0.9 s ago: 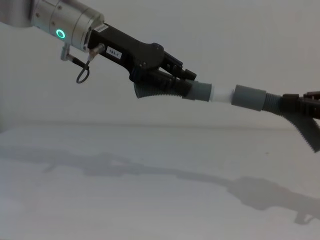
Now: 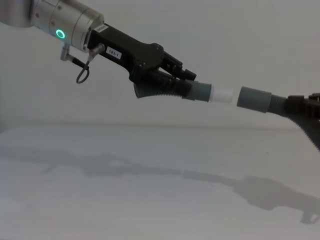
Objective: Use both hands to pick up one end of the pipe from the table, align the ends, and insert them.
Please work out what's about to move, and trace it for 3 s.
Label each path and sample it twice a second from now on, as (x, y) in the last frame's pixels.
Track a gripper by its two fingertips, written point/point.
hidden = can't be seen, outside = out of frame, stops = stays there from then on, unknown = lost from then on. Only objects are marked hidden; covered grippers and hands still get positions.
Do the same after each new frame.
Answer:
gray corrugated pipe with wide socket: (289, 109) (287, 110) (284, 111) (280, 109) (276, 107) (273, 105) (271, 105)
right gripper: (285, 106)/(289, 100) (283, 107)/(287, 101) (281, 108)/(285, 102) (276, 106)/(280, 101) (273, 103)/(277, 98) (269, 102)/(273, 96) (267, 101)/(270, 96)

